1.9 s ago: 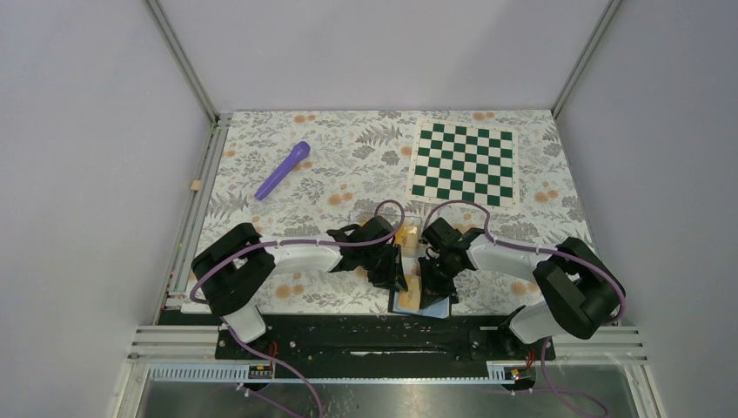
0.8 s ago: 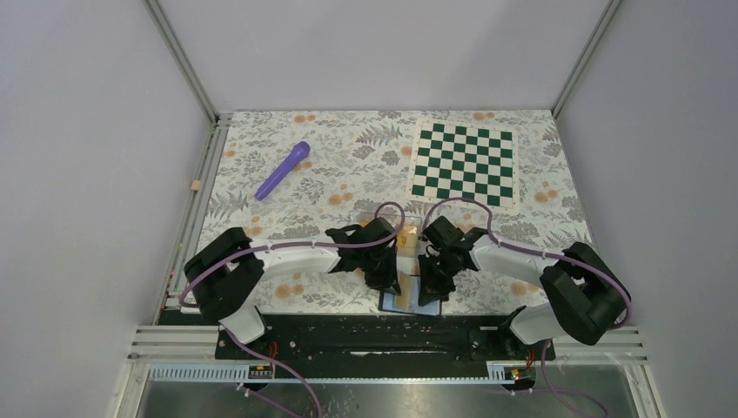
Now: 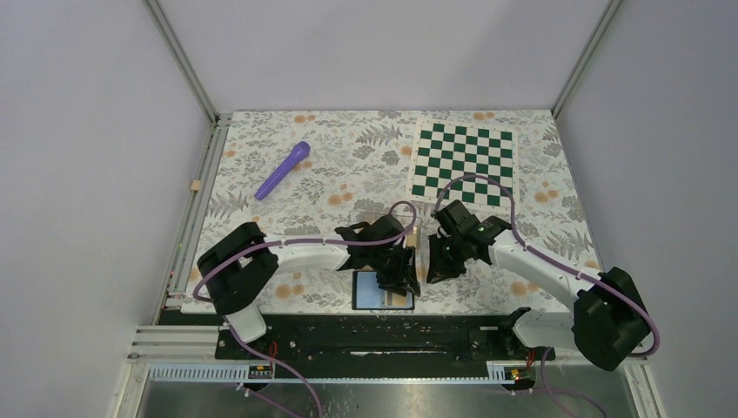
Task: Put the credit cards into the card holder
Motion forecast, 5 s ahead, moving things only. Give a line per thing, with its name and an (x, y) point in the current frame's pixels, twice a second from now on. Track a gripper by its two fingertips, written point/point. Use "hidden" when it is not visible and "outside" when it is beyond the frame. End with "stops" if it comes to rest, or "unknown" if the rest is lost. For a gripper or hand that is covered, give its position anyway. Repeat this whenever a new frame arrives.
robot's left gripper: (407, 293)/(419, 293) (416, 272)/(427, 271) (390, 215)/(401, 213) (387, 234)/(395, 233) (393, 234)/(398, 233) (391, 238)/(399, 237) (395, 243)/(397, 243) stops
robot's right gripper: (428, 280)/(431, 280) (425, 262)/(433, 264) (407, 230)/(422, 233) (413, 230)/(428, 233) (412, 240)/(418, 242) (412, 244)/(417, 245) stops

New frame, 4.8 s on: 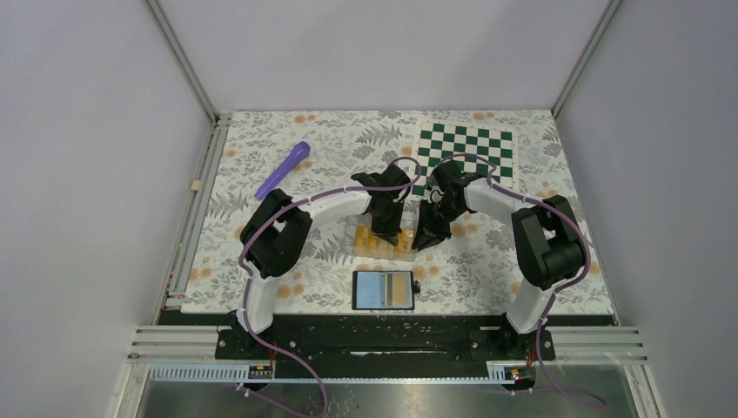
orange-gold credit card: (400, 240) (400, 240) (400, 240) (400, 240) (400, 240) (405, 216) (406, 207) (406, 201) (405, 206) (408, 219) (405, 256)
robot's left gripper: (396, 243)/(396, 243) (396, 241)/(397, 241) (400, 238)/(401, 238) (408, 237)/(409, 237) (409, 238)/(409, 238) (404, 214)/(404, 214) (390, 204)/(391, 204) (401, 200)/(401, 200) (396, 205)/(397, 205) (377, 210)/(391, 206) (349, 265)/(361, 262)
robot's right gripper: (413, 248)/(416, 249) (413, 248)/(416, 249) (413, 248)/(416, 249) (413, 248)/(416, 249) (414, 248)/(417, 249) (410, 228)/(421, 231) (412, 204)/(425, 212) (406, 202)/(409, 207) (406, 207)/(406, 207) (409, 219)/(409, 219) (403, 262)/(403, 262)

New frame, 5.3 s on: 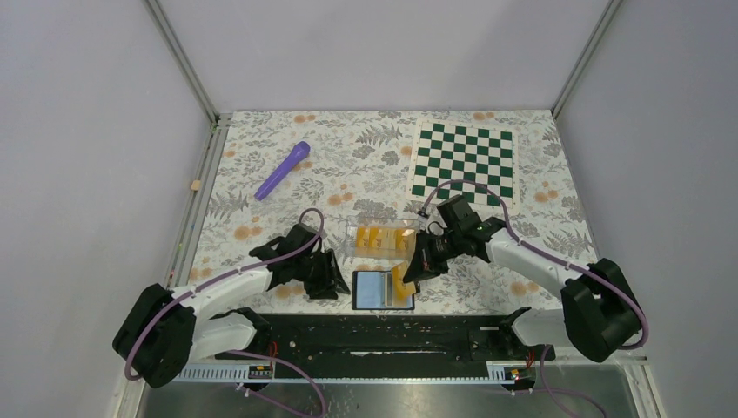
black card holder with blue sleeves: (384, 290) (388, 288) (393, 286) (413, 283) stops
gold credit card: (398, 290) (402, 288) (407, 286) (427, 281) stops
orange-gold credit card: (402, 282) (402, 268) (400, 246) (416, 264) (423, 269) (420, 268) (419, 275) stops
clear plastic card tray: (384, 239) (383, 233) (382, 224) (399, 218) (406, 216) stops
robot's left gripper: (338, 295)/(349, 291) (351, 299)/(360, 295) (362, 297)/(370, 293) (383, 296)/(386, 294) stops
robot's right gripper: (405, 280)/(405, 280) (400, 264)/(400, 264) (403, 246)/(403, 246) (417, 264)/(417, 264) (425, 269)/(425, 269) (421, 269)/(421, 269) (419, 276)/(419, 276) stops

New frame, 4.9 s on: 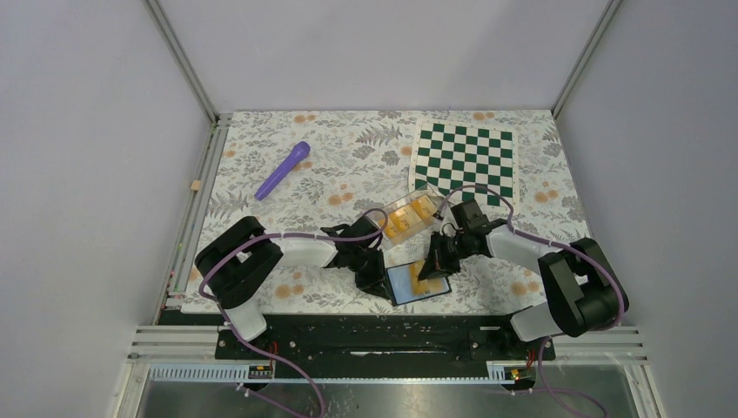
robot's left gripper: (389, 296)/(391, 296) (388, 296)/(390, 296) (388, 296)/(390, 296) (388, 296)/(390, 295) (388, 296)/(389, 295) (388, 295)/(389, 295) (388, 295)/(389, 295) (380, 286)/(381, 286) (400, 276)/(401, 276) stops

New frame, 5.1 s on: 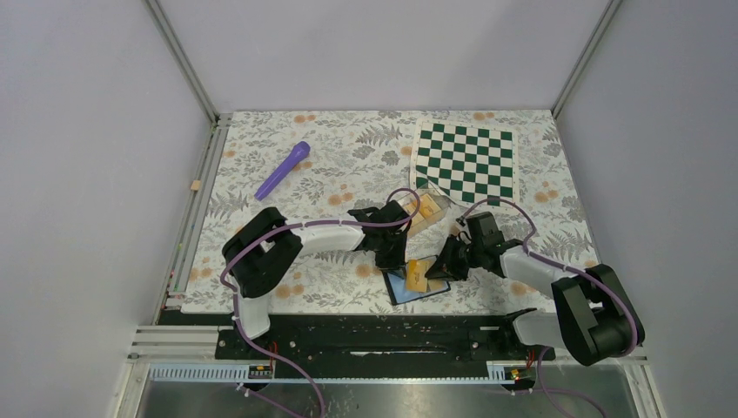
robot's left gripper: (405, 276)/(405, 276) (404, 276)/(405, 276) (404, 277)/(405, 277) (404, 276)/(405, 276) (386, 277)/(391, 277) stops

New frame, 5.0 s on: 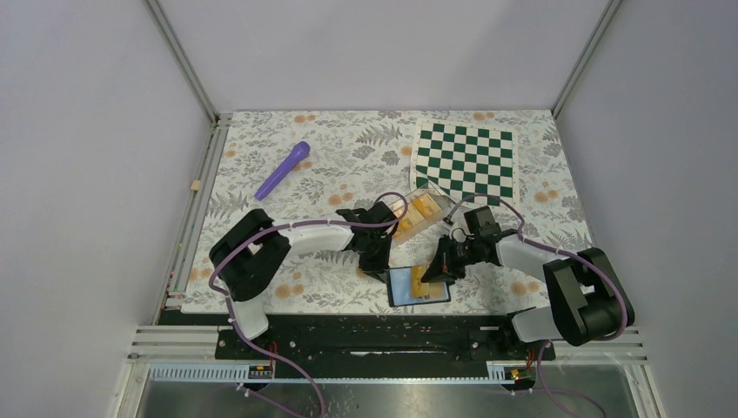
black card holder with blue sleeves: (419, 285) (418, 286) (417, 287) (416, 290) (416, 289) (420, 287) (420, 287) (418, 288) (417, 289) (412, 288) (396, 282)
gold credit card: (432, 284) (432, 286) (432, 287) (431, 291) (431, 289) (435, 287) (435, 288) (433, 290) (431, 291) (425, 290) (406, 283)
orange-gold credit card: (421, 282) (420, 283) (419, 285) (412, 288) (404, 288) (408, 286) (406, 287) (404, 287) (402, 288) (397, 286) (382, 280)
robot's left gripper: (385, 280)/(387, 280) (386, 280)/(387, 280) (386, 280)/(387, 280) (386, 280)/(387, 280) (386, 280)/(387, 280) (378, 281)/(379, 281) (380, 283)/(387, 281) (388, 284)/(398, 280) (390, 284)/(396, 282) (392, 282)/(393, 281) (373, 272)/(374, 271)
robot's right gripper: (422, 280)/(422, 280) (422, 284)/(422, 284) (420, 284)/(420, 284) (415, 288)/(415, 288) (406, 287)/(406, 288) (403, 279)/(416, 286) (401, 285)/(411, 289) (399, 286)/(410, 290) (397, 287)/(407, 291) (396, 285)/(407, 290) (403, 277)/(420, 279)

